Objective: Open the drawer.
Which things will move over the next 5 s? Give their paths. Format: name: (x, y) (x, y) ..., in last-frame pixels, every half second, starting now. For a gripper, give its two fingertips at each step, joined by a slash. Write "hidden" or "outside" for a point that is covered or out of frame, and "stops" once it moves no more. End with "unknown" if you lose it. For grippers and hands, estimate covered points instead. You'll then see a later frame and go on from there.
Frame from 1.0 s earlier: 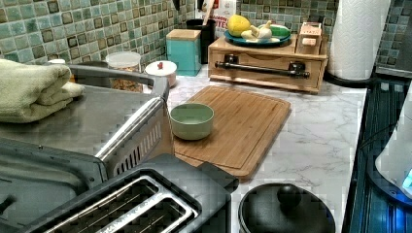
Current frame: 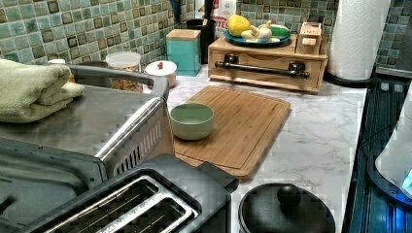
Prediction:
black robot gripper: (178, 23)/(205, 24) (208, 41)/(226, 33) (229, 50)/(243, 37) (233, 48)/(245, 35) (242, 62)/(251, 47) (251, 72)/(259, 56) (247, 75)/(257, 60) (245, 85)/(255, 69) (247, 90)/(256, 74) (247, 91)/(256, 76) (237, 96)/(250, 81)

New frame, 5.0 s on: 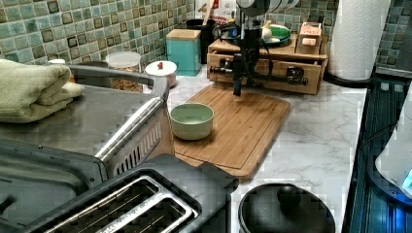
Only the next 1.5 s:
wooden drawer with black handle: (266, 64) (259, 78) (258, 80) (257, 82)
black robot gripper: (237, 96)/(250, 81) (222, 117)/(237, 100) (221, 120)/(236, 102) (221, 122)/(235, 104)

